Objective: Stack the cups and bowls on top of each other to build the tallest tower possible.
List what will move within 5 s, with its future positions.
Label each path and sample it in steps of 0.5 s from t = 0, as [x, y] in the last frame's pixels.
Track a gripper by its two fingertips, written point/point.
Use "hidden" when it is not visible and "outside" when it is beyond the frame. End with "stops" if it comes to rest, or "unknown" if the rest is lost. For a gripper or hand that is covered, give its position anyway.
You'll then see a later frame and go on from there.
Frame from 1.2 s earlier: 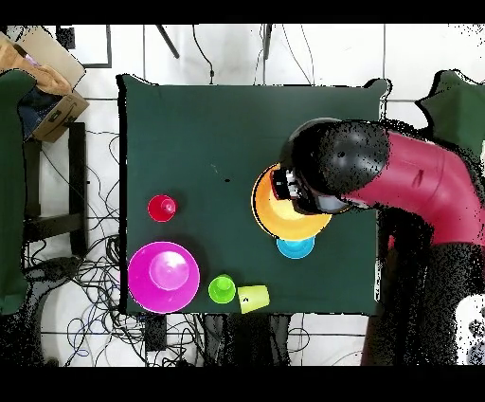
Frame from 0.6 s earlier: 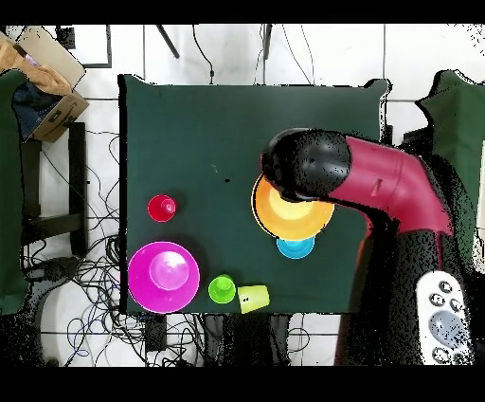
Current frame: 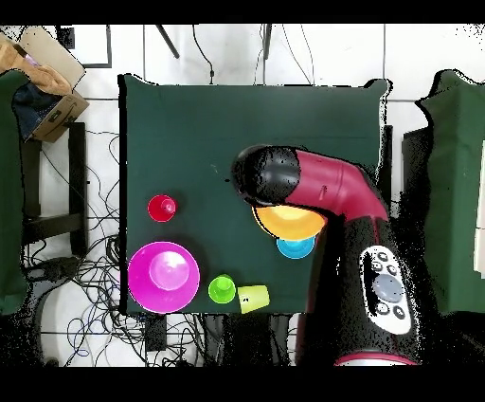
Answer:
orange bowl: [293, 200] [293, 200] [293, 200] [293, 200] [293, 200] [292, 198] [294, 195] [296, 194] [296, 194] [298, 194] [300, 193]
gripper: [253, 170]/[271, 169] [238, 178]/[254, 178] [237, 183]/[253, 183] [241, 182]/[257, 182] [238, 183]/[254, 183] [233, 192]/[248, 191] [222, 198]/[237, 197] [220, 197]/[235, 196] [224, 195]/[240, 195] [228, 195]/[243, 195] [242, 183]/[257, 183]

